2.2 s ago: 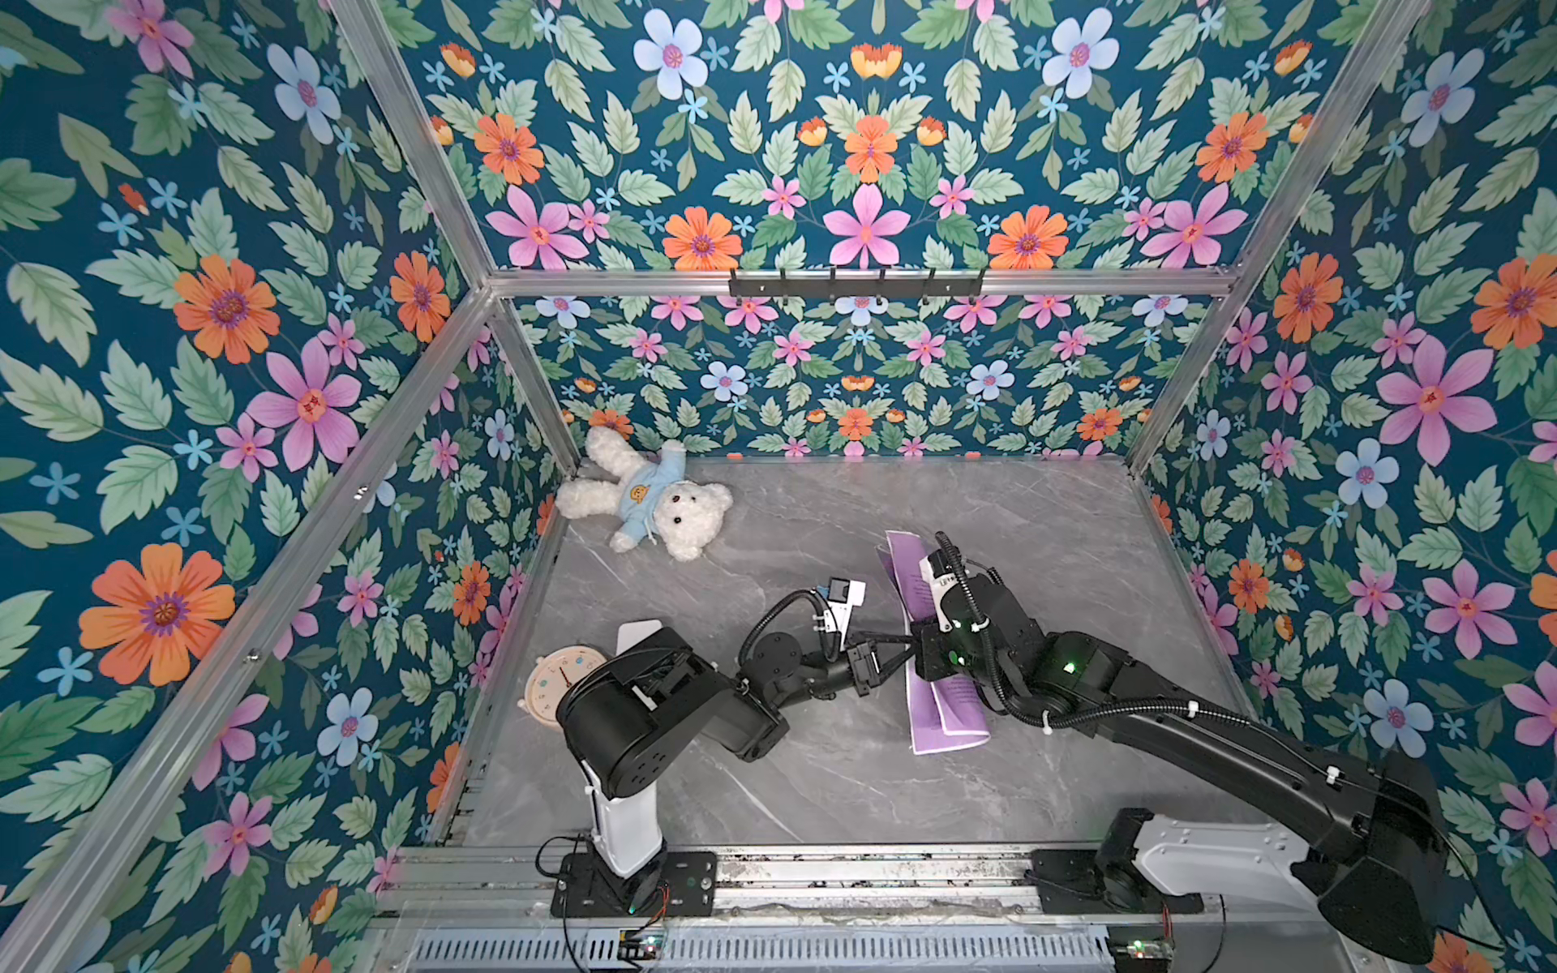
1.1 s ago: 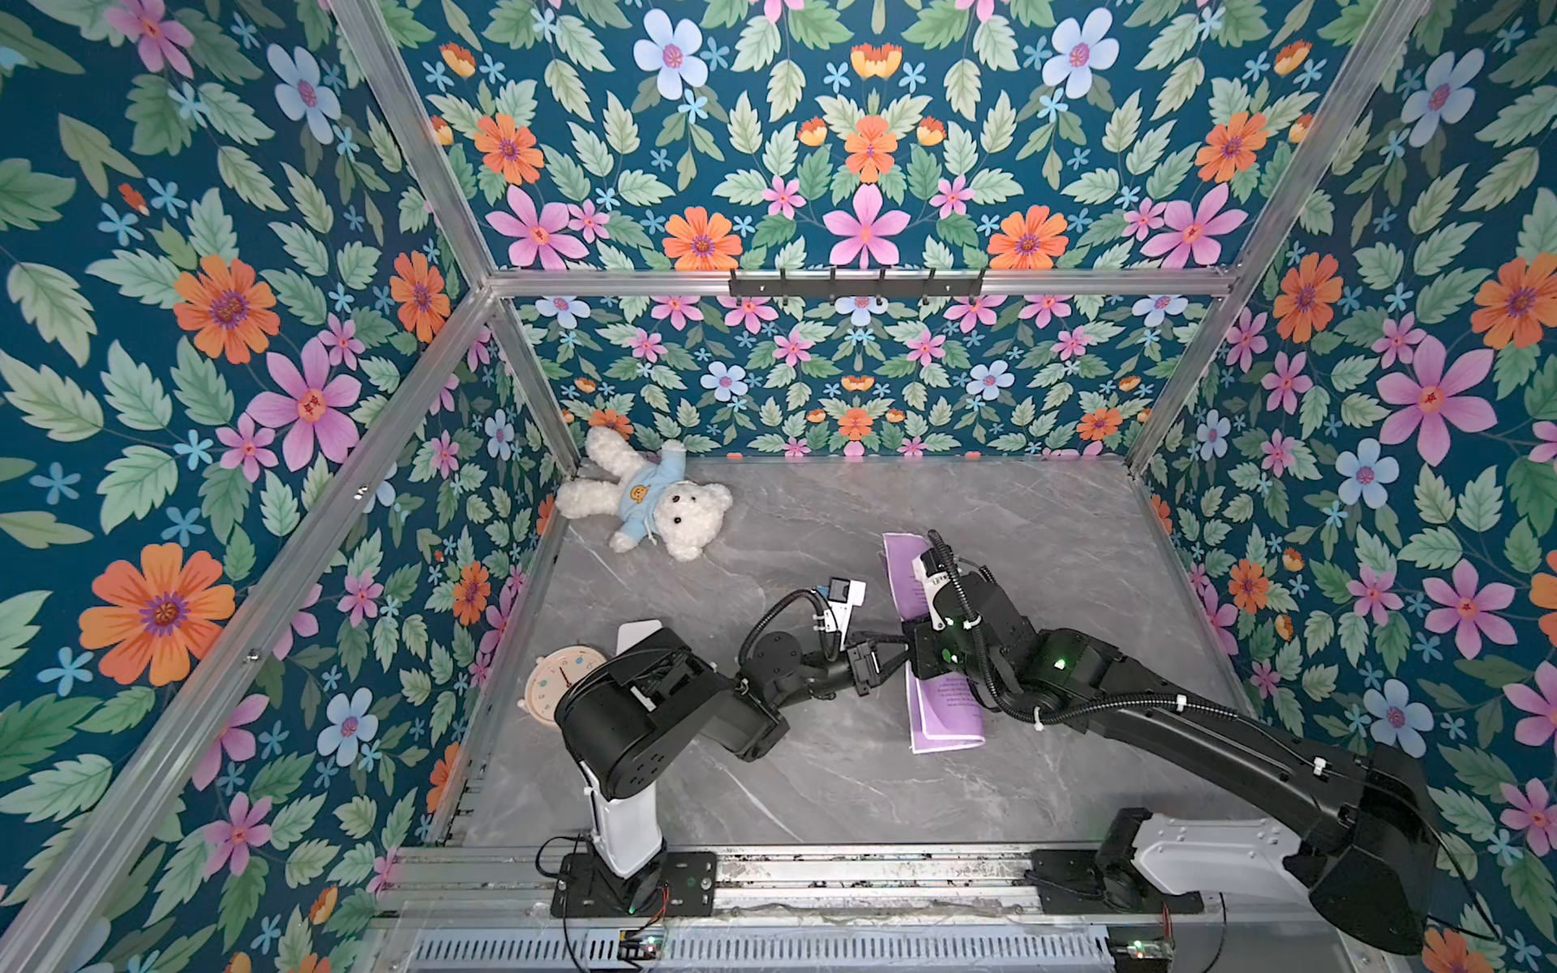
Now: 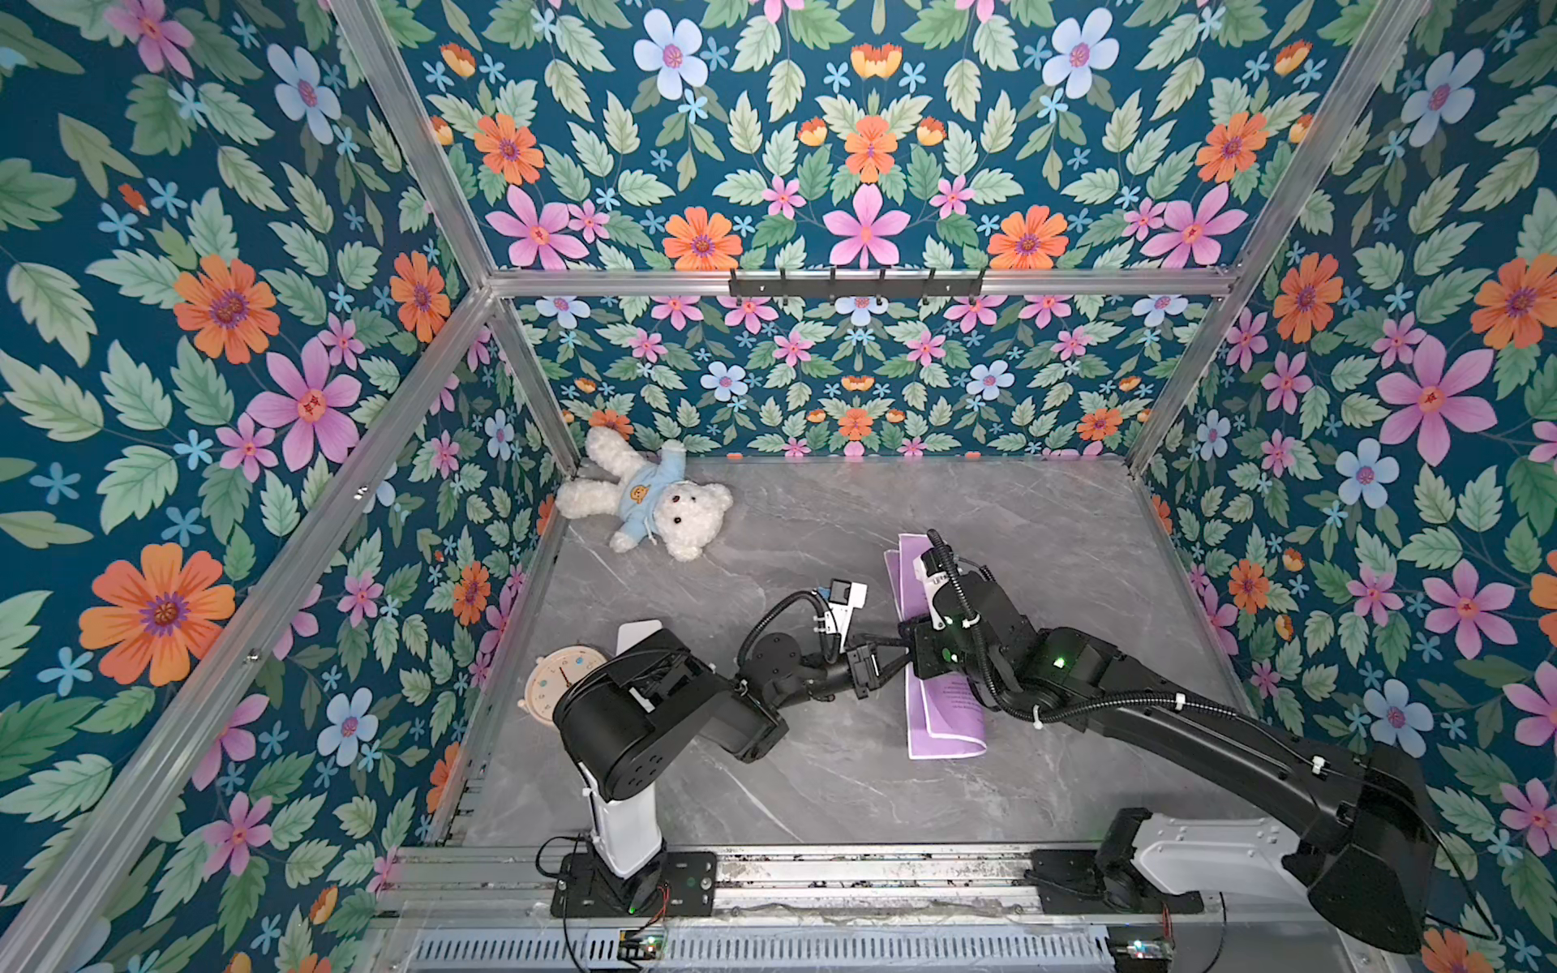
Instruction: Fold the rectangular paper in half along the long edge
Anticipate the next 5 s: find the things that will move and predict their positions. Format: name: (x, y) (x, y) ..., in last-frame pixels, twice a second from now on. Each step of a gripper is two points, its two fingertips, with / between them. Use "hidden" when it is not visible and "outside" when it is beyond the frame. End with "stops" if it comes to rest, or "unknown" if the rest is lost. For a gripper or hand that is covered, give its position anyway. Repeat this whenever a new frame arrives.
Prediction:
purple printed paper sheet: (937, 647) (932, 654) (934, 664) (932, 679) (932, 679) (932, 679) (929, 681) (922, 681) stops
robot's left gripper: (921, 646)/(921, 646) (921, 649)/(922, 649) (907, 656)/(908, 656) (882, 670)/(891, 664) (887, 656)/(888, 656) (902, 661)/(903, 660) (894, 673)/(895, 673) stops
robot's right gripper: (899, 629)/(914, 625) (910, 635)/(911, 635) (918, 658)/(919, 658) (919, 663)/(920, 663) (919, 662)/(919, 662) (919, 661)/(920, 661) (918, 659)/(919, 659) (904, 677)/(905, 677) (902, 672)/(902, 673) stops

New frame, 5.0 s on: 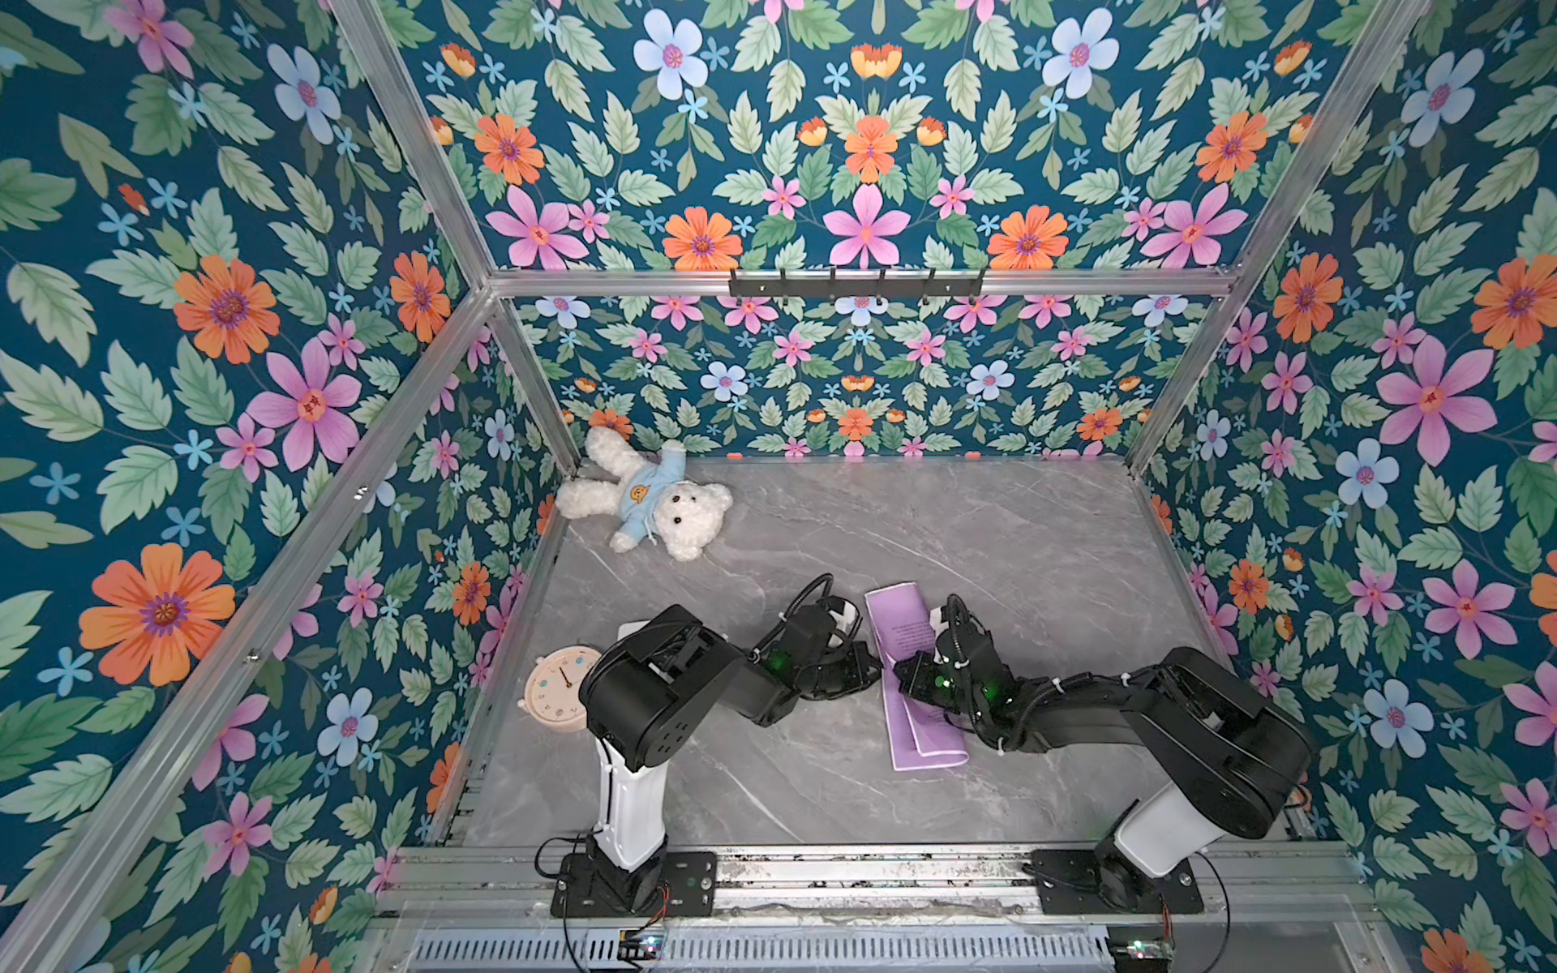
robot's left gripper: (886, 672)/(886, 672) (860, 672)/(862, 671) (872, 675)/(882, 671) (886, 677)/(887, 676) (886, 676)/(887, 676) (860, 667)/(861, 666) (882, 635)/(883, 635) (878, 631)/(879, 631) (893, 630)/(893, 630) (891, 646)/(892, 646) (887, 645)/(888, 645)

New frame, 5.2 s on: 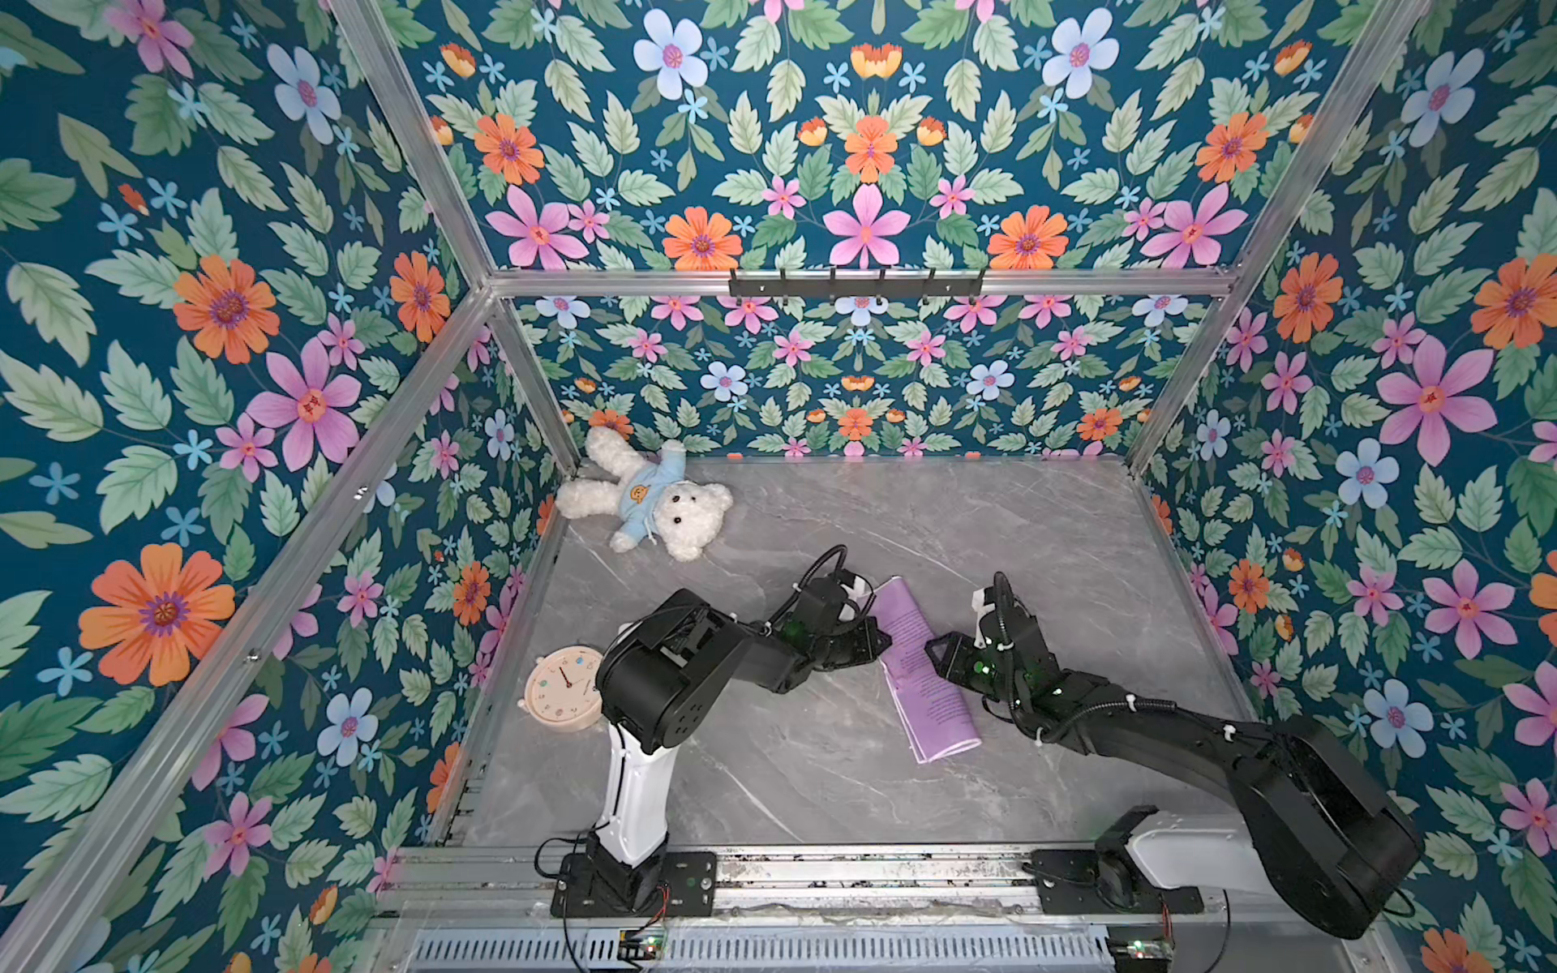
robot's left gripper: (888, 644)/(888, 644) (888, 643)/(889, 643) (884, 641)/(886, 641) (894, 634)/(903, 632) (914, 632)/(917, 632) (909, 618)/(910, 617) stops
robot's right gripper: (926, 646)/(943, 653) (936, 679)/(946, 682) (930, 680)/(934, 681) (929, 679)/(931, 680) (923, 678)/(925, 678) (922, 690)/(924, 690) (942, 687)/(957, 696) (924, 681)/(925, 682) (915, 691)/(915, 692) (907, 706)/(908, 706) (908, 730)/(909, 730)

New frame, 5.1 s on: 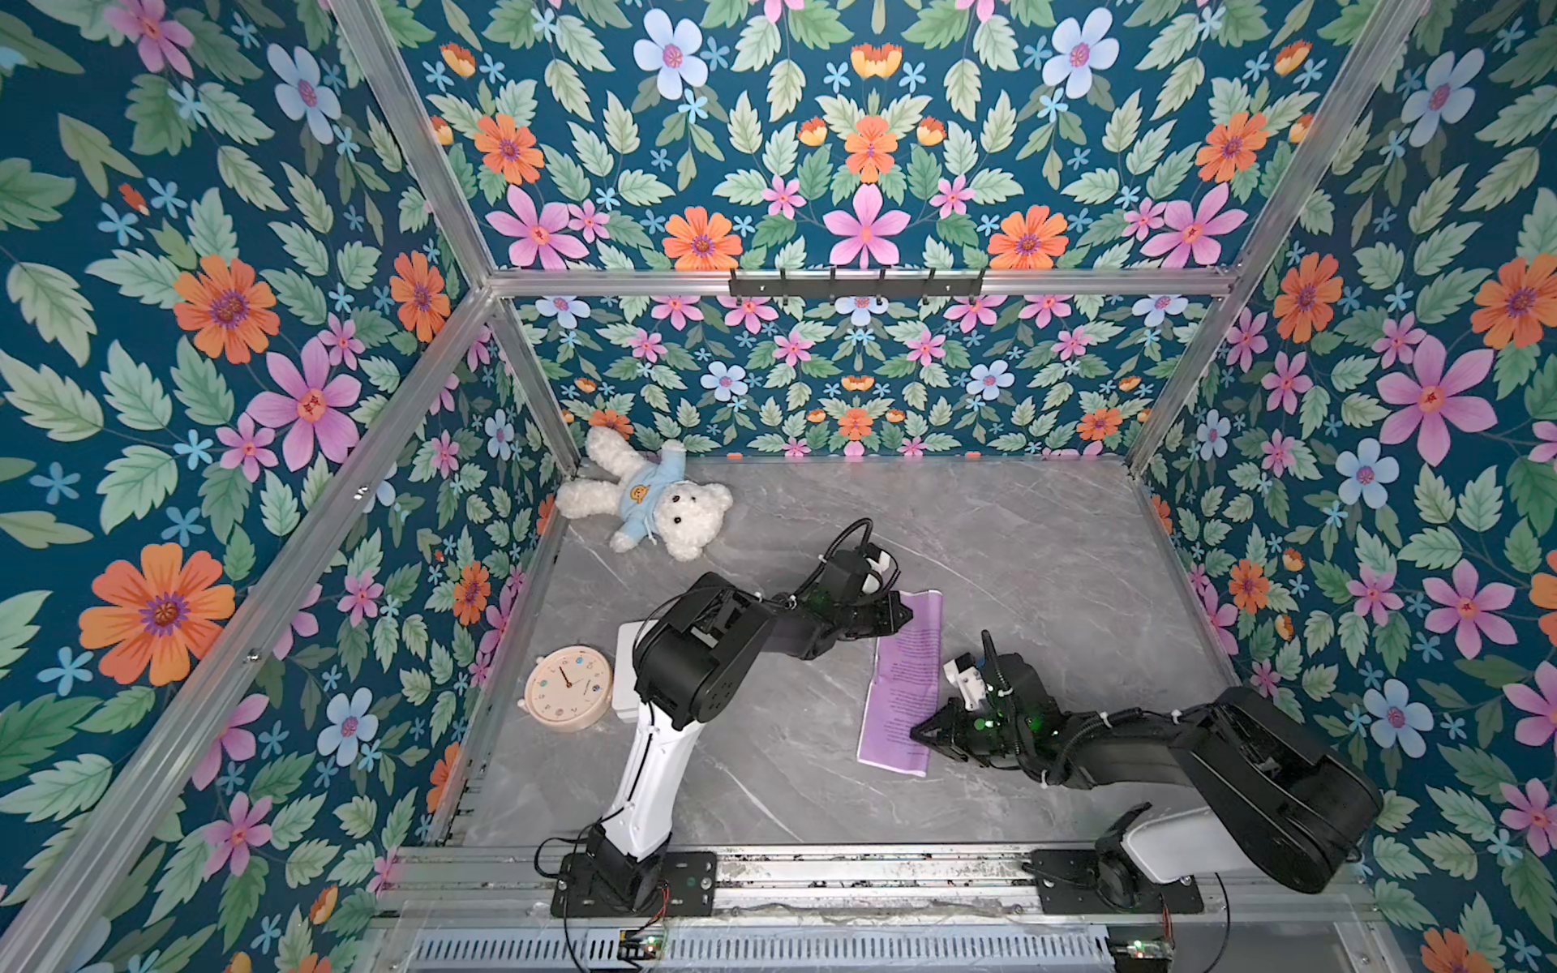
purple printed paper sheet: (903, 681) (915, 696) (919, 696) (917, 696) (917, 696) (917, 695) (917, 692) (918, 674) (917, 648) stops
robot's left gripper: (909, 618)/(909, 618) (909, 618)/(909, 618) (909, 616)/(909, 616) (909, 616)/(910, 616) (909, 615)/(910, 615) (910, 617)/(911, 616) (910, 617)/(911, 617) (856, 603)/(871, 600) (873, 622)/(899, 624) (899, 615)/(901, 616) (898, 621)/(907, 622)
robot's right gripper: (913, 736)/(913, 737) (930, 757)/(930, 757) (945, 765)/(946, 765) (957, 774)/(958, 774) (958, 719)/(977, 730) (942, 697)/(954, 706) (944, 706)/(945, 706) (944, 684)/(945, 684) (941, 655)/(941, 656) stops

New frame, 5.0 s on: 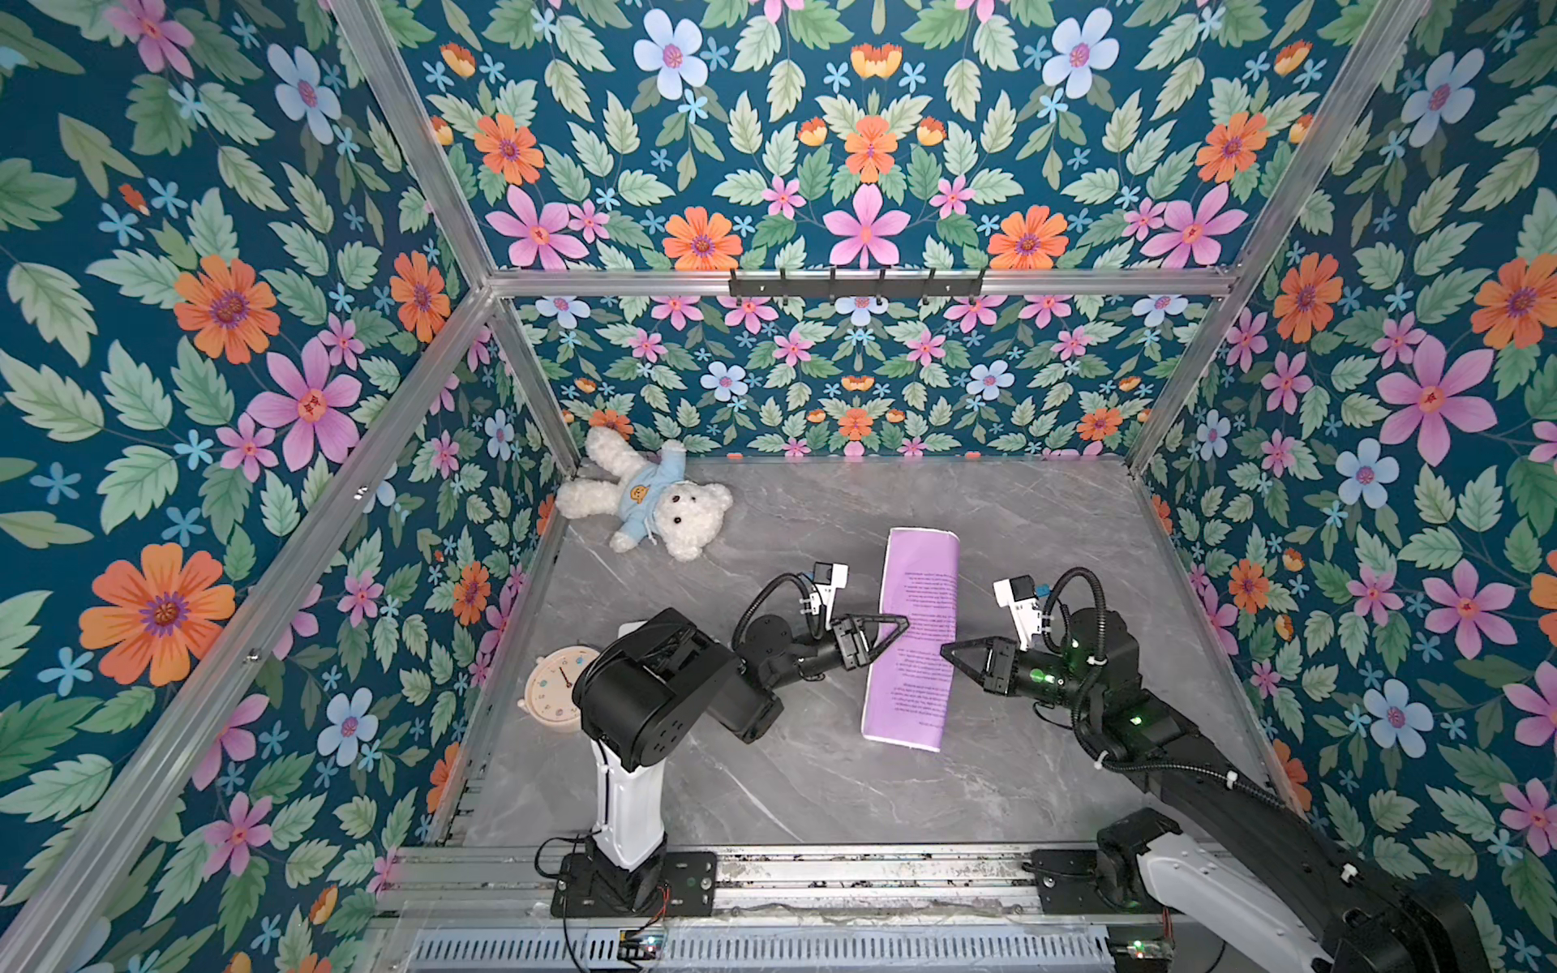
purple printed paper sheet: (912, 637) (916, 631) (915, 631) (915, 633) (917, 637) (922, 642) (922, 647) (921, 656) (920, 662) (928, 617) (925, 606)
robot's left gripper: (898, 621)/(907, 622) (909, 626)/(915, 627) (911, 626)/(911, 626) (915, 628)/(915, 629) (917, 632)/(917, 632) (918, 637)/(918, 637) (919, 644)/(919, 645) (917, 653)/(917, 653) (917, 658)/(917, 659) (925, 612)/(926, 612) (916, 597)/(916, 597)
robot's right gripper: (941, 650)/(941, 650) (942, 644)/(942, 644) (943, 649)/(944, 649) (940, 644)/(940, 644) (936, 627)/(941, 629) (944, 619)/(946, 620) (947, 604)/(948, 605) (952, 578)/(956, 578) (958, 571)/(959, 572) (940, 619)/(941, 619) (935, 625)/(939, 626)

